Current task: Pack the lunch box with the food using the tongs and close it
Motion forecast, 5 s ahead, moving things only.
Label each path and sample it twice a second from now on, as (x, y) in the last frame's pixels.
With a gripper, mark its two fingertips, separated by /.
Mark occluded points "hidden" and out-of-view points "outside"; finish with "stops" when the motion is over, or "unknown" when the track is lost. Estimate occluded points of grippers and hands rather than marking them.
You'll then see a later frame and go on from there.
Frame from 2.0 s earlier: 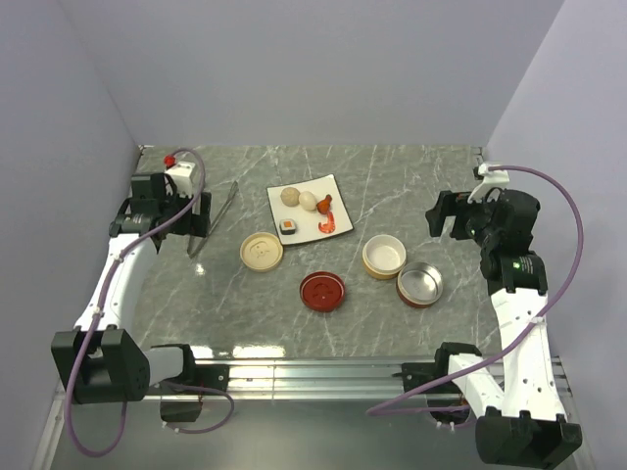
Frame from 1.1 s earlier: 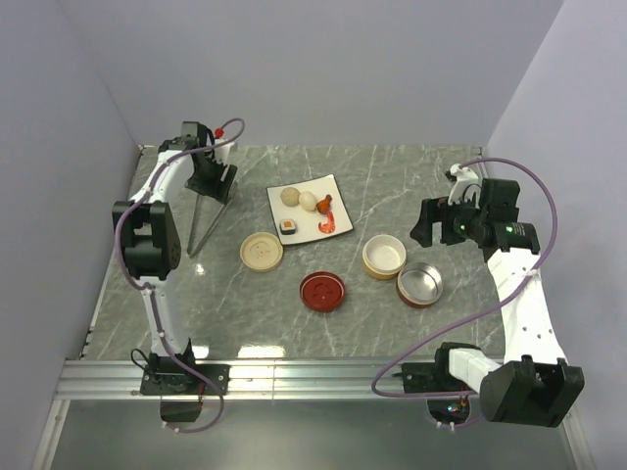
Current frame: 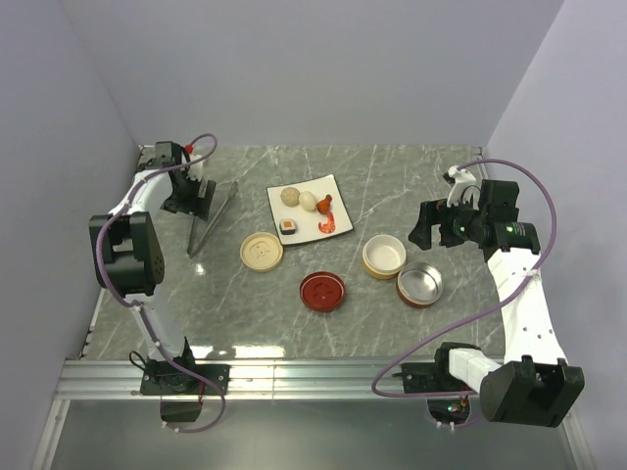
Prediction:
metal tongs: (208, 215) (208, 215) (208, 215) (208, 215) (208, 215) (205, 215) (210, 211) (222, 207) (246, 199) (267, 195) (277, 204)
robot's left gripper: (179, 213)/(208, 219) (186, 233)/(214, 240) (194, 223)/(220, 229) (194, 219)/(219, 224) (193, 217)/(217, 222) (197, 222)/(214, 226) (201, 215)/(218, 219) (216, 214)/(227, 218) (241, 202)/(251, 209) (262, 199)/(273, 205) (273, 208)/(284, 213)
robot's right gripper: (410, 236)/(439, 229) (410, 236)/(439, 229) (410, 236)/(439, 229) (410, 236)/(439, 229) (411, 236)/(439, 229) (410, 236)/(439, 229) (409, 237)/(437, 229) (392, 236)/(417, 221) (392, 230)/(419, 212) (400, 233)/(430, 217) (410, 228)/(440, 216)

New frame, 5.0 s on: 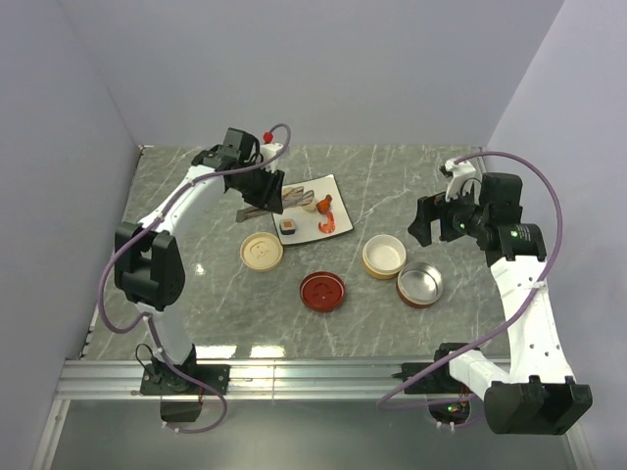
metal tongs: (277, 204) (280, 208) (283, 206) (284, 206) (285, 207) (287, 203) (298, 210) (334, 243) (365, 269) (379, 267) (382, 268)
white bun: (308, 201) (309, 199) (310, 199) (309, 198) (309, 197) (313, 193) (335, 200) (378, 241) (407, 270) (418, 269) (419, 272)
robot's left gripper: (272, 207)/(283, 212) (275, 214)/(286, 218) (277, 209)/(291, 214) (279, 210)/(292, 215) (280, 210)/(291, 215) (279, 200)/(289, 205) (284, 197)/(294, 204) (330, 242)/(335, 253) (360, 269)/(364, 280) (374, 265)/(379, 275) (376, 264)/(383, 278)
robot's right gripper: (410, 228)/(440, 216) (411, 227)/(441, 216) (412, 227)/(442, 216) (412, 227)/(442, 216) (412, 227)/(442, 216) (411, 227)/(441, 216) (412, 227)/(442, 217) (422, 212)/(455, 203) (431, 207)/(466, 202) stops

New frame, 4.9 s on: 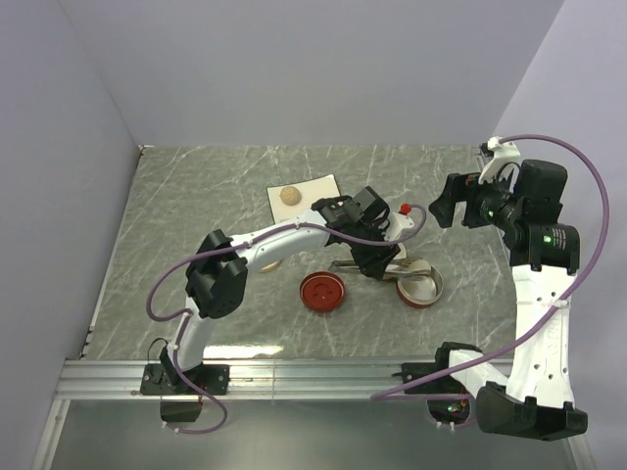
metal tongs: (382, 268) (384, 264) (348, 216) (306, 206) (293, 203) (292, 203) (291, 204) (292, 194) (332, 236) (363, 262) (377, 263)
white bun: (419, 269) (418, 284) (422, 292) stops
orange-brown chicken drumstick: hidden hidden hidden (324, 206) (324, 205) (323, 203) (321, 202) (332, 187) (379, 236) (410, 266) (421, 268)
robot's left gripper: (376, 266)/(382, 279) (377, 261)/(384, 276) (340, 216)/(350, 230) (282, 198)/(296, 208) (281, 204)/(294, 214) (284, 205)/(295, 214) (286, 206)/(293, 211) (286, 191)/(293, 196) (331, 241)/(336, 249) (359, 267)/(363, 275) (375, 263)/(379, 272)

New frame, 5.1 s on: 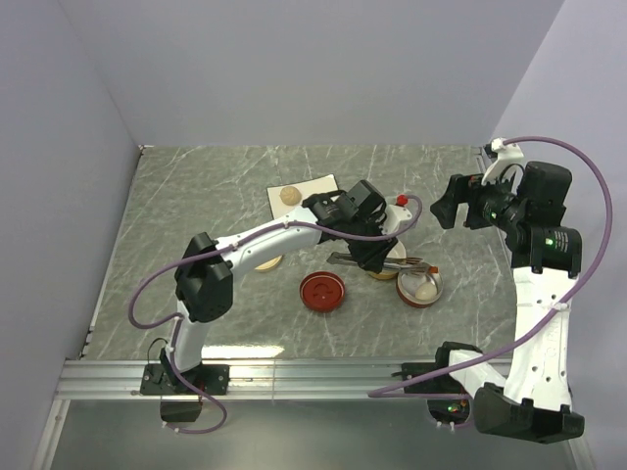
metal tongs: (379, 262) (381, 261) (379, 258) (357, 240) (301, 212) (298, 223) (303, 219) (307, 221) (308, 218) (326, 218) (363, 243)
orange-brown chicken drumstick: (423, 267) (421, 270) (414, 282) stops
red shrimp: hidden hidden hidden (327, 224) (327, 224) (327, 224) (327, 224) (328, 222) (330, 217) (356, 216) (397, 245)
robot's left gripper: (376, 263)/(381, 272) (378, 263)/(382, 271) (378, 257)/(386, 273) (355, 241)/(364, 255) (286, 210)/(299, 218) (289, 226)/(303, 232) (295, 221)/(308, 226) (305, 224)/(311, 227) (303, 221)/(309, 224) (325, 217)/(330, 222) (376, 265)/(380, 272)

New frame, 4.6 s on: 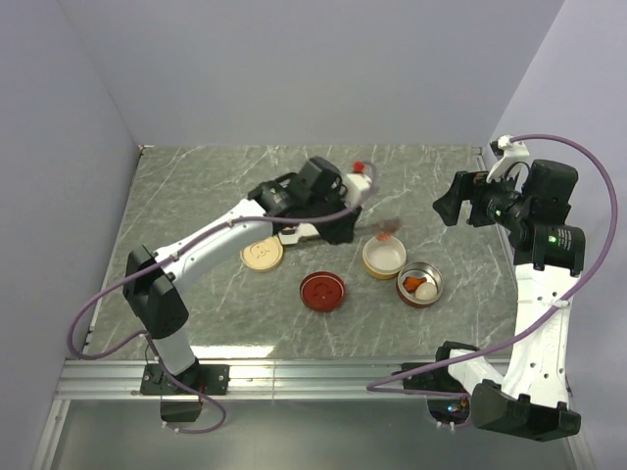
metal tongs: (350, 232) (368, 247) (387, 261) (391, 269) (388, 273) (389, 271) (391, 260) (344, 208) (260, 185) (256, 194) (259, 200)
red shrimp: (386, 232) (401, 250) (415, 267) (419, 275) (415, 279) stops
robot's left gripper: (347, 233)/(351, 239) (384, 271)/(387, 278) (388, 268)/(392, 274) (387, 273)/(391, 279) (387, 275)/(391, 281) (384, 278)/(389, 286) (389, 260)/(397, 274) (336, 207)/(349, 219) (252, 186)/(269, 192) (245, 194)/(262, 202) (248, 202)/(265, 210)

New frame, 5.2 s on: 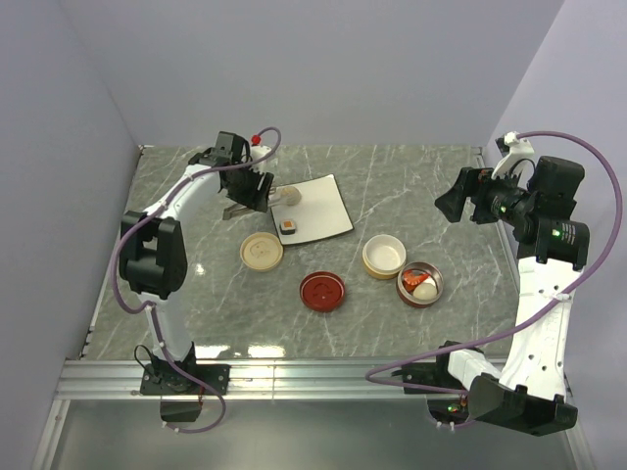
metal tongs: (261, 202) (265, 204) (269, 204) (266, 203) (303, 206) (337, 233) (349, 253) (352, 257) (356, 255) (360, 254) (314, 213)
tan round bun: (290, 196) (290, 196) (290, 196) (289, 194) (338, 194) (375, 226) (384, 251) (386, 258) stops
robot's left gripper: (251, 203)/(267, 210) (256, 204)/(271, 212) (259, 203)/(273, 213) (261, 204)/(269, 210) (296, 198)/(302, 205) (337, 234)/(342, 242) (345, 252)/(349, 260) (347, 257)/(353, 267) (348, 255)/(355, 270) (351, 247)/(360, 265) (316, 210)/(328, 225)

